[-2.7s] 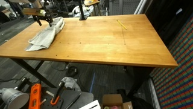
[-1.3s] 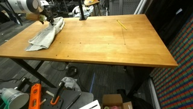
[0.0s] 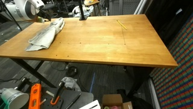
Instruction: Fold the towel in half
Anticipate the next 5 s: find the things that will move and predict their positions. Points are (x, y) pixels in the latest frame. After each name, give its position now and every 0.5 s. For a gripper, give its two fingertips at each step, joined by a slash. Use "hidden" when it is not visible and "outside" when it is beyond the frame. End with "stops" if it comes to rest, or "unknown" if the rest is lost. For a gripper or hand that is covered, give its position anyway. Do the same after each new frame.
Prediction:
gripper: (50, 20)/(41, 19) (53, 19)/(45, 18) (56, 21)/(48, 20) (54, 26)/(45, 24) (53, 24)/(45, 22) (55, 24)/(48, 22) (55, 23)/(48, 20) (57, 20)/(50, 18) (58, 24)/(51, 22) (54, 25)/(46, 22) (54, 23)/(46, 21)

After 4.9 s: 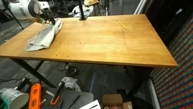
gripper: (54, 23)/(46, 21) (52, 20)/(44, 18) (50, 16)/(42, 14) (53, 15)/(46, 14) (55, 21)/(48, 21) (55, 24)/(47, 24) (55, 25)/(47, 25) (55, 25)/(47, 24) (55, 20)/(46, 20) (53, 19)/(44, 17) (55, 21)/(47, 19)

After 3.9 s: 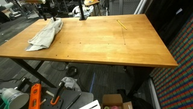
gripper: (55, 21)/(47, 20) (53, 18)/(45, 17) (54, 21)/(46, 19) (57, 24)/(50, 22) (63, 22)/(56, 21) (66, 23)/(59, 22) (69, 21)/(62, 21) (67, 15)/(59, 14) (56, 13)/(46, 9) (55, 19)/(44, 16) (56, 27)/(45, 25)

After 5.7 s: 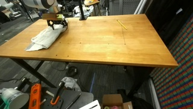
gripper: (64, 30)/(54, 30) (68, 27)/(59, 29) (64, 25)/(54, 26) (52, 22)/(40, 22) (39, 28)/(27, 30) (30, 34)/(19, 35) (33, 34)/(23, 35) (36, 36)/(29, 37) (37, 38)/(35, 38) (39, 39)/(37, 39) (40, 41)/(39, 41)

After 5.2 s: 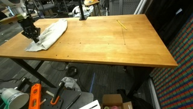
gripper: (39, 42)/(37, 43) (34, 45)/(32, 46) (35, 42)/(28, 43) (38, 37)/(27, 39) (37, 35)/(26, 36) (36, 30)/(26, 32) (41, 33)/(32, 36) (41, 38)/(35, 40) (39, 40)/(39, 40) (40, 44)/(39, 44) (34, 45)/(31, 45)

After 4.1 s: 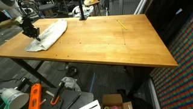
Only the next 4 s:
gripper: (40, 41)/(39, 41) (39, 44)/(38, 45) (32, 45)/(27, 45) (27, 33)/(14, 31) (40, 25)/(28, 25) (49, 18)/(38, 19) (61, 17)/(50, 17) (69, 15)/(59, 15) (69, 15)/(59, 15)

